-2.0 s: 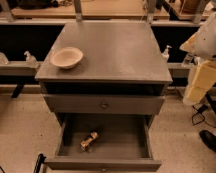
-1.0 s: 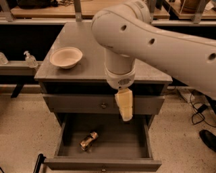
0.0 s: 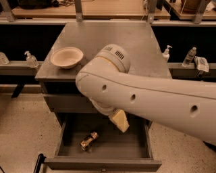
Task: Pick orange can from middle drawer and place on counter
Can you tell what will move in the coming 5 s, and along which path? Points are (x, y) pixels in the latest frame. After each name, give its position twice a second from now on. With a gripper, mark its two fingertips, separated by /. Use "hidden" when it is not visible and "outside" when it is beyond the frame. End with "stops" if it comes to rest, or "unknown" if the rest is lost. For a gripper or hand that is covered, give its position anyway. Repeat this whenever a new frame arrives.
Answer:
robot gripper: (125, 131)/(87, 99) (123, 130)/(85, 99) (118, 131)/(81, 102) (113, 133)/(76, 109) (107, 135)/(71, 115) (101, 137)/(67, 119) (100, 138)/(65, 120) (97, 142)/(63, 131) (97, 145)/(63, 137) (97, 147)/(65, 140) (98, 148)/(67, 140)

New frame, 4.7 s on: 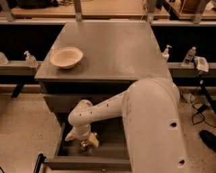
orange can: (89, 141) (89, 141) (89, 141) (89, 141) (89, 141) (88, 140) (87, 135) (94, 130) (100, 134) (105, 139) (111, 140)
robot gripper: (97, 147)/(65, 140) (98, 148)/(67, 140) (99, 148)/(69, 140) (100, 148)/(71, 138) (96, 147)/(75, 140) (92, 145)/(79, 141) (92, 141)/(78, 137) (99, 136)/(85, 131) (105, 140)/(91, 135) (110, 146)/(95, 141) (118, 148)/(103, 142)

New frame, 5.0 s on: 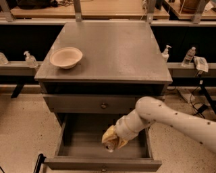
orange can: (111, 140) (117, 129) (120, 118) (124, 113) (127, 104) (130, 95) (133, 86) (134, 80) (134, 74) (134, 69) (134, 64)
robot gripper: (118, 148)/(103, 142) (123, 138)/(108, 130) (127, 127)/(113, 119) (130, 122)/(116, 114) (134, 115)/(119, 107) (137, 106)/(121, 98) (142, 96)/(125, 90) (142, 90)/(125, 84) (141, 84)/(126, 78) (141, 78)/(126, 73) (141, 73)/(126, 69)

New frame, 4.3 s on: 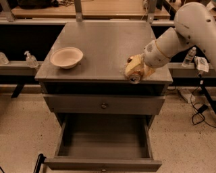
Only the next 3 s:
orange can: (134, 70) (134, 66) (134, 62) (133, 59) (130, 61) (129, 60) (128, 60)
robot gripper: (141, 79)/(126, 75) (141, 74)/(126, 70) (141, 69)/(125, 66) (140, 66)/(124, 62) (140, 67)/(119, 60) (151, 64)/(114, 53) (154, 61)/(117, 47)

